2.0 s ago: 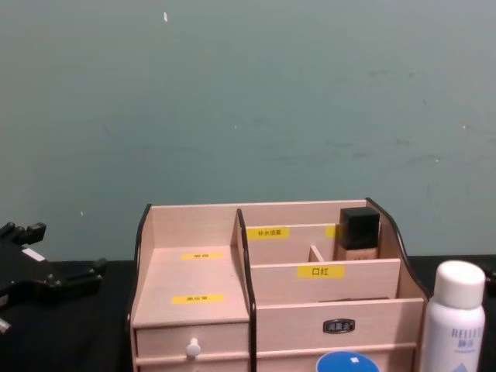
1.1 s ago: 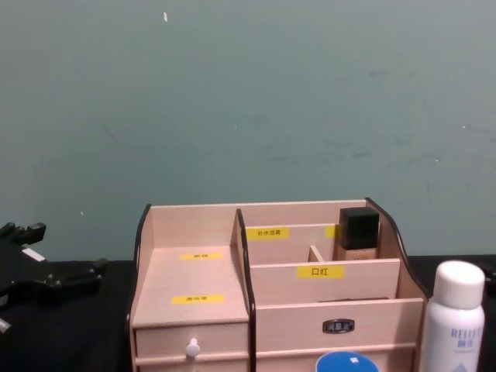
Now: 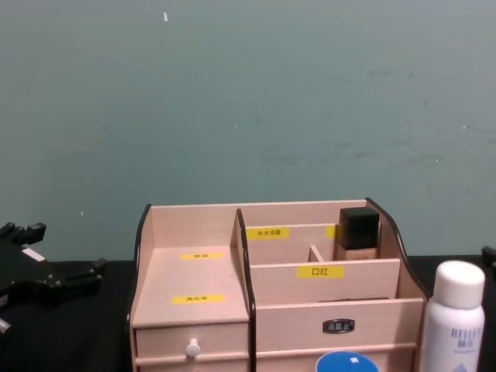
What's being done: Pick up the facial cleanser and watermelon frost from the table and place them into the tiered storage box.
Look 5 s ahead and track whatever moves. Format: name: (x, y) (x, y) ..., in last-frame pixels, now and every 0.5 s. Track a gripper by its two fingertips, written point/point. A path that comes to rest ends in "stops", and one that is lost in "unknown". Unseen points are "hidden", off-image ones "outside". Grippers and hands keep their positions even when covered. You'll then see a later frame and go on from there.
robot's right gripper: (491, 255)/outside outside outside outside (481, 347)/outside (465, 354)/outside (438, 341)/(488, 308) (427, 343)/(477, 312) (412, 334)/(460, 304) (406, 338)/(454, 308) (412, 332)/(447, 310)

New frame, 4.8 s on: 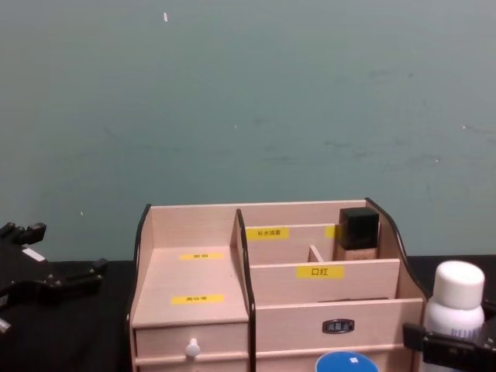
white spray bottle: (453, 346) (451, 347) (453, 343) (459, 312) (438, 261) (381, 227) (324, 192) (302, 184) (290, 184) (283, 187) (283, 193)
robot's right gripper: (408, 335)/(451, 309) (416, 330)/(445, 312) (417, 328)/(446, 311) (429, 301)/(457, 285) (416, 211)/(443, 198) (346, 171)/(375, 159) (290, 166)/(321, 155) (268, 165)/(299, 155) (261, 167)/(292, 157) (255, 171)/(285, 161) (255, 171)/(286, 161)

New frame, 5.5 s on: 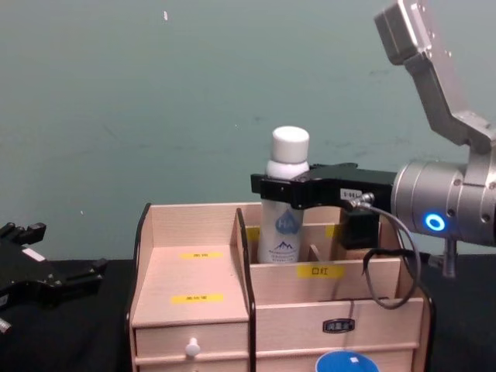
white spray bottle: (284, 200) (282, 217) (281, 226) (279, 233) (274, 238) stops
robot's right gripper: (258, 182)/(288, 173) (257, 199)/(287, 189) (253, 213)/(282, 203) (253, 220)/(282, 210) (248, 222)/(288, 208) (253, 205)/(300, 186) (299, 185)/(345, 162) (354, 261)/(399, 221) (392, 365)/(437, 314) outside/(431, 363) outside/(401, 355)

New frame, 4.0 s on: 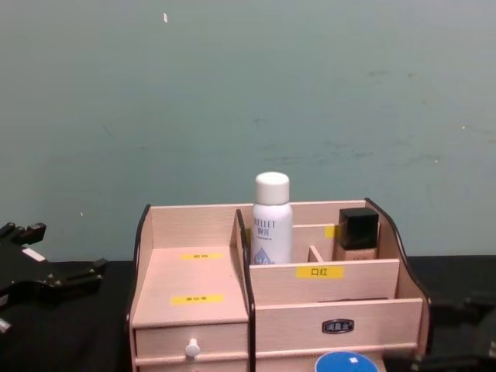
clear jar with blue lid: (345, 370) (345, 370) (345, 370) (345, 370) (345, 370) (345, 370) (345, 370) (345, 370) (343, 370) (335, 370) (310, 356)
robot's right gripper: (392, 365)/(437, 314) outside/(431, 363) outside/(401, 355) outside/(378, 352) outside/(372, 348) outside/(370, 350) outside/(366, 356) outside/(365, 356) outside/(358, 362) outside/(354, 361) (295, 341)/(330, 308)

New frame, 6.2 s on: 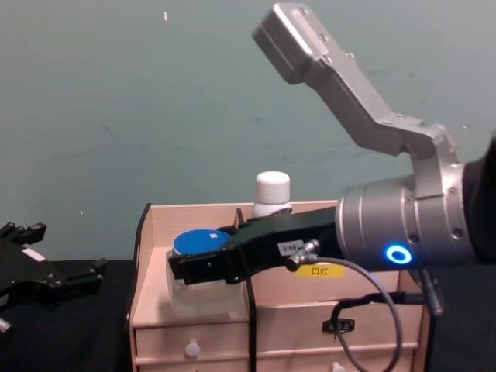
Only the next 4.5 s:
robot's right gripper: (180, 265)/(221, 238) (184, 260)/(224, 236) (183, 261)/(223, 236) (176, 263)/(229, 232) (179, 229)/(237, 198) (193, 154)/(256, 127) (362, 94)/(428, 74) (459, 126)/outside (459, 181)/outside (459, 180)/outside

